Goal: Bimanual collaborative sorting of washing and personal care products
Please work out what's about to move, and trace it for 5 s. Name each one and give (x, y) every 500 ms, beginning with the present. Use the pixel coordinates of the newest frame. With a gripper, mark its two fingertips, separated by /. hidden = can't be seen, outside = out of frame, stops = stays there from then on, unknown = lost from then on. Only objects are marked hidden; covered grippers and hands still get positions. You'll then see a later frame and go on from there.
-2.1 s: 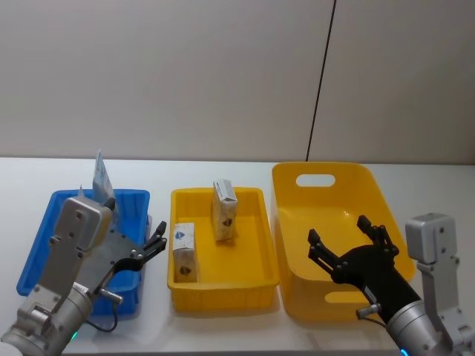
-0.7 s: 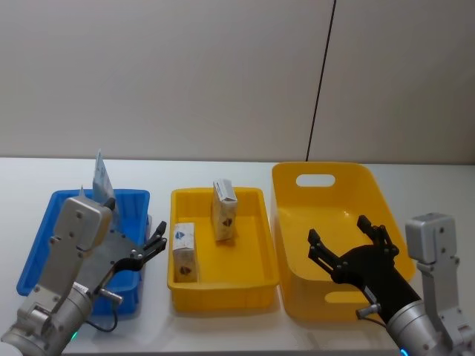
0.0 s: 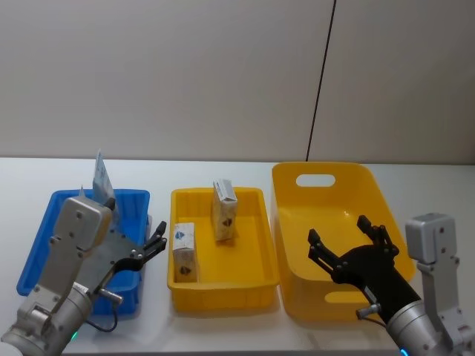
blue and white lotion tube: (89, 240) (89, 240) (89, 240) (89, 240) (89, 240) (89, 240) (89, 240) (85, 236) (89, 214) (112, 174) (147, 148)
robot's left gripper: (115, 202)/(163, 226) (110, 193)/(158, 217) (83, 186)/(134, 206) (64, 197)/(115, 212) (68, 206)/(116, 218) (68, 204)/(113, 213) (75, 207)/(99, 210) (77, 207)/(85, 208) (84, 185)/(92, 186) (109, 138)/(117, 140) (142, 112)/(150, 115)

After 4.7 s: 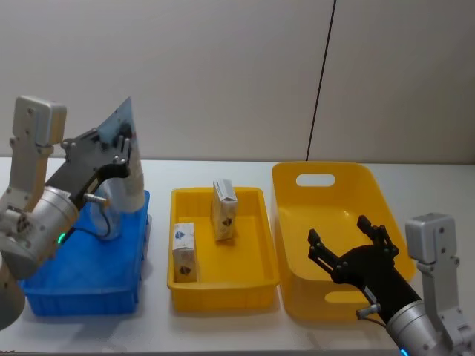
blue and white lotion tube: (124, 159) (162, 141) (203, 144) (220, 146) (224, 146) stops
robot's left gripper: (120, 124)/(128, 127) (160, 107)/(167, 111) (202, 108)/(209, 112) (219, 110)/(226, 114) (224, 110)/(231, 114) stops
robot's right gripper: (311, 232)/(359, 218) (311, 232)/(359, 218) (311, 232)/(359, 218) (311, 232)/(359, 218) (292, 233)/(338, 213) (263, 226)/(305, 196) (249, 214)/(290, 178) (249, 203)/(288, 166) (241, 198)/(276, 160) (231, 195)/(263, 156) (216, 189)/(245, 151)

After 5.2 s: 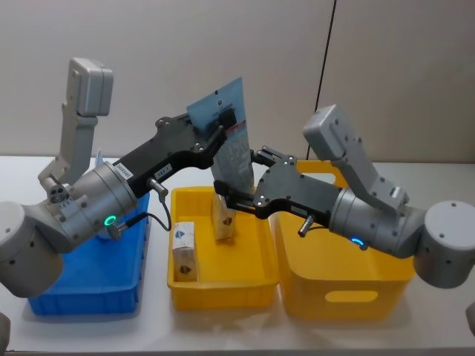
blue and white lotion tube: (226, 146) (225, 146) (226, 146) (235, 143) (266, 138) (314, 144) (351, 155) (362, 176) (337, 210) (314, 239) (308, 237)
robot's left gripper: (226, 110)/(233, 114) (226, 110)/(233, 114) (220, 103)/(244, 118) (212, 99)/(251, 124) stops
robot's right gripper: (214, 184)/(238, 153) (214, 176)/(227, 159) (217, 171)/(223, 162) (226, 166)/(232, 158) (259, 156)/(265, 149) (308, 155)/(315, 150) (342, 174)/(349, 170) (350, 190)/(359, 186) (339, 196)/(367, 186) (334, 200)/(372, 186) (332, 197)/(370, 183)

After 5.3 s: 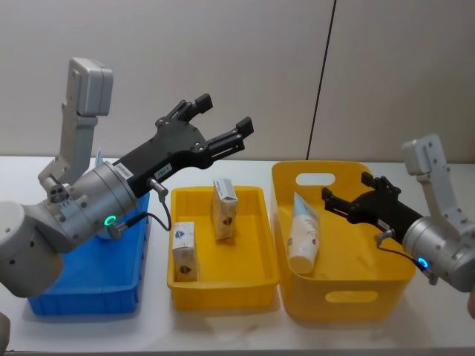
robot's right gripper: (323, 190)/(361, 174) (299, 183)/(338, 166) (272, 189)/(310, 170) (247, 201)/(285, 181) (223, 215)/(262, 196) (205, 229)/(245, 210) (190, 238)/(230, 219) (182, 241)/(223, 223) (183, 243)/(223, 224) (173, 243)/(213, 223) (161, 240)/(201, 219)

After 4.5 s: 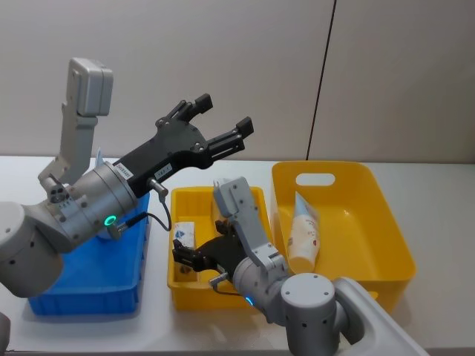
small white carton with blue logo: (185, 252) (185, 252) (185, 252) (185, 252) (185, 252) (189, 246) (194, 236) (207, 212) (228, 188) (267, 166) (309, 169)
robot's right gripper: (173, 243)/(213, 223) (161, 240)/(201, 219) (161, 245)/(202, 226) (159, 250)/(200, 231) (164, 248)/(197, 233) (180, 243)/(195, 236) (187, 232)/(197, 227) (199, 206)/(209, 202) (226, 179)/(237, 175) (264, 162)/(275, 159) (302, 161)/(313, 158)

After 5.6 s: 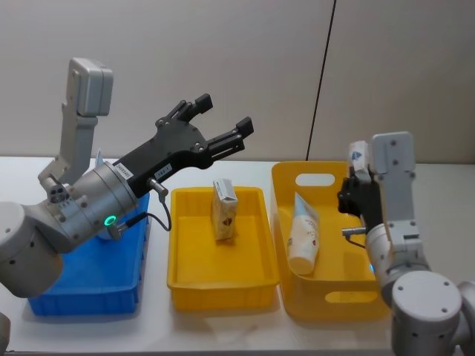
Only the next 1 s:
small white carton with blue logo: (358, 173) (363, 184) (361, 268)
robot's right gripper: (357, 170)/(368, 168) (358, 179)/(374, 176) (346, 182)/(386, 176)

